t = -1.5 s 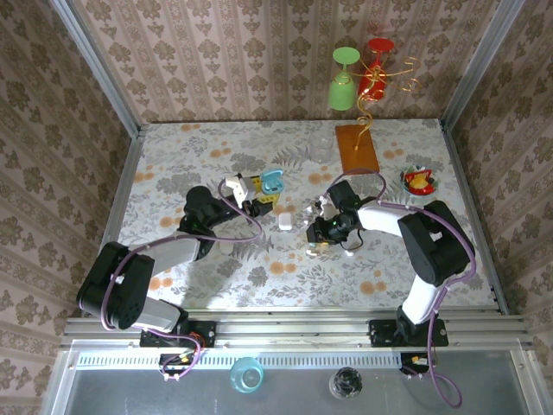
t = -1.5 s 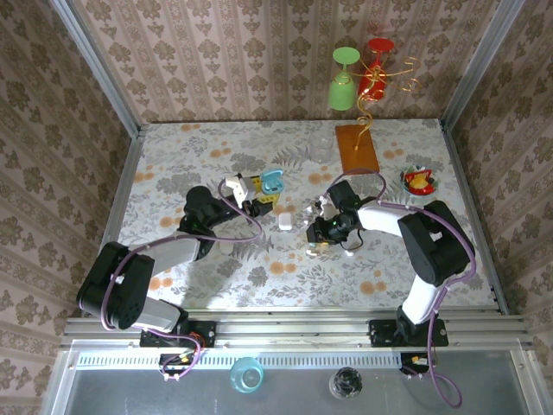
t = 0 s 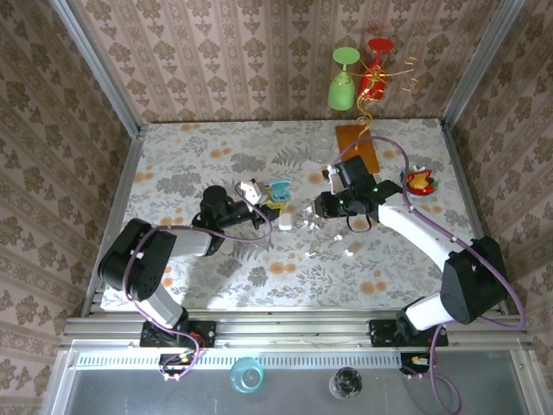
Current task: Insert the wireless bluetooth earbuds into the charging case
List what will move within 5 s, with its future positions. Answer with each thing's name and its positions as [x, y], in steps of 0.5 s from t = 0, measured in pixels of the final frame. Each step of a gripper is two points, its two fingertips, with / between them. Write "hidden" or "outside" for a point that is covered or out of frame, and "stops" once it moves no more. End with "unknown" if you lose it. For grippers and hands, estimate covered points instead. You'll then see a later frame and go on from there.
robot's left gripper: [280, 193]/[285, 203] [286, 199]/[290, 209] [287, 199]/[292, 208] [288, 200]/[292, 210] [288, 199]/[292, 209] [288, 198]/[293, 207] [287, 196]/[291, 205] [287, 198]/[291, 208] [285, 191]/[290, 201] [285, 181]/[290, 192] [285, 177]/[291, 189]
robot's right gripper: [317, 208]/[321, 208] [301, 192]/[306, 191] [296, 195]/[301, 193] [294, 194]/[298, 193] [289, 196]/[296, 194] [287, 195]/[295, 193] [289, 186]/[301, 183] [287, 181]/[301, 180] [295, 184]/[309, 188] [288, 176]/[292, 186] [289, 179]/[289, 183]

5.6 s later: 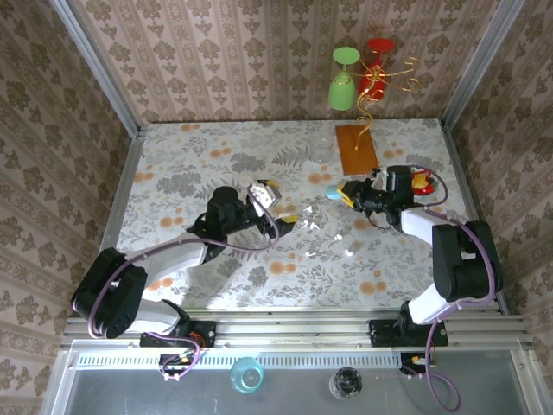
blue charging case: [335, 192] [347, 204] [353, 212] stops
white oval charging case: [226, 248] [226, 248] [226, 248] hidden hidden hidden [282, 226] [286, 223] [290, 209] [293, 189] [294, 176]
robot's left gripper: [279, 188]/[296, 215] [253, 208]/[277, 227] [216, 222]/[244, 228] [215, 243]/[235, 244] [223, 246]/[235, 247] [254, 226]/[264, 233] [284, 220]/[289, 230] [290, 217]/[294, 227] [288, 209]/[296, 227] [277, 182]/[291, 203] [284, 171]/[295, 192]
robot's right gripper: [338, 190]/[340, 194] [353, 205]/[360, 213] [353, 197]/[369, 207] [327, 188]/[345, 192] [327, 190]/[346, 195] [311, 198]/[325, 204] [297, 210]/[307, 215] [292, 217]/[299, 221] [295, 212]/[299, 214] [300, 186]/[301, 190] [302, 172]/[301, 177]

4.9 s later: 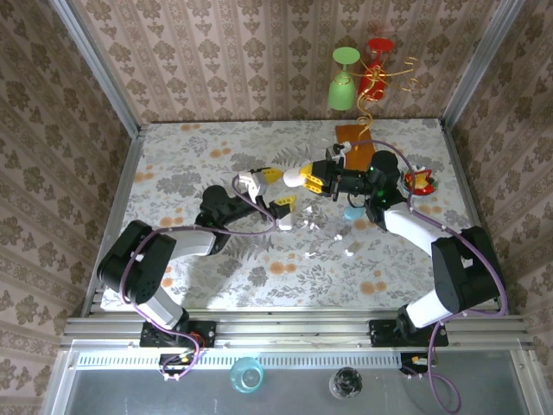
white oval charging case: [294, 177] [295, 174] [295, 172] [296, 172] [296, 172] [296, 172] [296, 171] [294, 180] [293, 186] [294, 188] [294, 191]
robot's left gripper: [283, 174]/[295, 196] [288, 169]/[296, 187] [293, 165]/[300, 183] [296, 165]/[301, 180] [296, 166]/[302, 181] [297, 167]/[302, 181] [298, 169]/[301, 179] [296, 175]/[299, 185] [295, 187]/[297, 198] [298, 191]/[298, 202] [297, 194]/[297, 205]
robot's right gripper: [301, 173]/[300, 178] [302, 167]/[301, 172] [302, 168]/[300, 174] [302, 168]/[300, 174] [302, 168]/[300, 174] [302, 168]/[300, 174] [302, 167]/[300, 173] [313, 164]/[314, 178] [294, 207]/[308, 185] [299, 198]/[317, 176] [301, 182]/[319, 165]

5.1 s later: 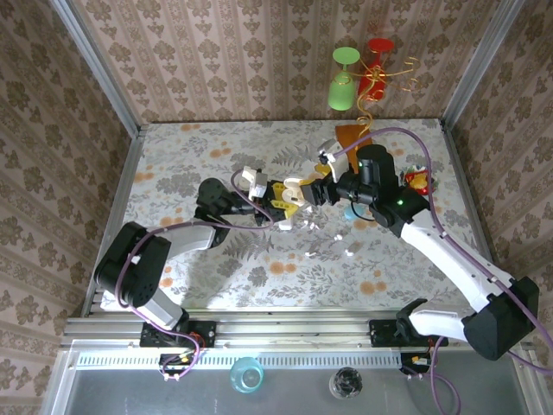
white oval charging case: [294, 192] [293, 190] [286, 185] [277, 181] stops
robot's left gripper: [298, 195]/[297, 206] [298, 195]/[297, 206] [288, 188]/[289, 198] [277, 183]/[281, 192] stops
robot's right gripper: [301, 182]/[316, 168] [299, 188]/[311, 173] [321, 186]/[337, 176] [331, 208]/[349, 211] [340, 234]/[357, 241] [339, 245]/[352, 255] [339, 242]/[351, 251] [344, 240]/[351, 246] [344, 243]/[350, 248] stops

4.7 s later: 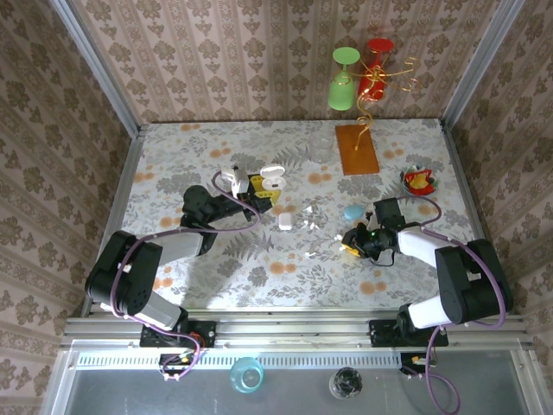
white oval charging case: [273, 178] [274, 180] [275, 181] [277, 183] [279, 187] [279, 188] [280, 188] [278, 188] [275, 186] stops
white earbud: [342, 248] [342, 248] [337, 228] [316, 208] [291, 199] hidden hidden hidden [271, 190] stops
robot's left gripper: [275, 181]/[279, 191] [276, 182]/[279, 192] [276, 184]/[280, 193] [278, 186]/[282, 194] [280, 190]/[284, 199] [282, 192]/[286, 201] [282, 192]/[286, 201] [282, 192]/[286, 201] [278, 189]/[282, 198] [273, 187]/[278, 196] [273, 188]/[278, 197]
robot's right gripper: [343, 243]/[347, 247] [343, 243]/[346, 246] [339, 226]/[343, 229] [320, 206]/[324, 208] [292, 195]/[296, 196] [279, 188]/[283, 189] [277, 191]/[281, 191] [274, 191]/[281, 192] [284, 195]/[296, 195] [331, 217]/[344, 223] [329, 234]/[342, 241]

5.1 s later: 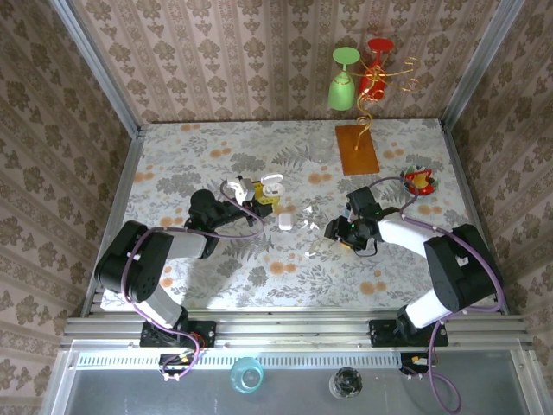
white oval charging case: [272, 185] [273, 185] [267, 183] [254, 180] [252, 180] [252, 180] [252, 180] [265, 189] [283, 200] stops
white earbud: [270, 189] [270, 189] [264, 188] [252, 186] [251, 185] [251, 185] [251, 185] [263, 194] [279, 203] stops
white earbud: [338, 237] [337, 236] [337, 233] hidden hidden hidden hidden hidden [287, 204] stops
robot's left gripper: [273, 188]/[278, 197] [274, 188]/[279, 197] [267, 186]/[272, 194] [253, 183]/[259, 191] [253, 183]/[259, 191] [253, 183]/[259, 191] [254, 184]/[259, 192] [266, 192]/[271, 201] [285, 202]/[287, 212] stops
robot's right gripper: [328, 235]/[342, 241] [328, 226]/[340, 231] [323, 224]/[338, 224] [331, 233]/[341, 226] [334, 234]/[341, 228] [337, 232]/[343, 227] [337, 229]/[342, 225] [309, 211]/[314, 209] [290, 201]/[293, 199] stops

